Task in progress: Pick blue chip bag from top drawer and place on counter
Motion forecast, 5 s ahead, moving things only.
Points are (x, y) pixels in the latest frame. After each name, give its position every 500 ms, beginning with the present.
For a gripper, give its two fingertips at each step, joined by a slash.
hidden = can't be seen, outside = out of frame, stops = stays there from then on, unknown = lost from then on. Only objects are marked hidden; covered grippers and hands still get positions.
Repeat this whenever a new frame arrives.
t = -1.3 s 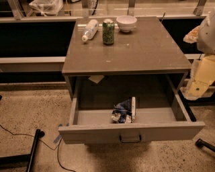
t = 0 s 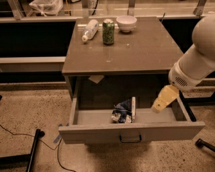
blue chip bag: (124, 112) (124, 112) (124, 112) (124, 112) (124, 113) (121, 113) (122, 107) (129, 96) (138, 74) (143, 52) (140, 40)
robot gripper: (154, 111)/(154, 105) (150, 109)/(151, 104) (141, 108)/(143, 103) (129, 107)/(132, 102) (121, 110)/(124, 105) (122, 110)/(124, 106) (125, 104)/(126, 101) (133, 93)/(134, 91) (141, 70)/(142, 69) (145, 48)/(146, 46) (141, 34)/(142, 33)

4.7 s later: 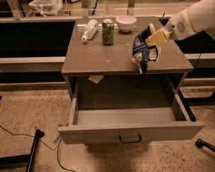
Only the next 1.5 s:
blue chip bag: (145, 47) (141, 38) (141, 32) (133, 43)
robot gripper: (146, 43)/(147, 41) (141, 32)/(142, 31) (141, 26)/(142, 25) (134, 32)/(136, 29)

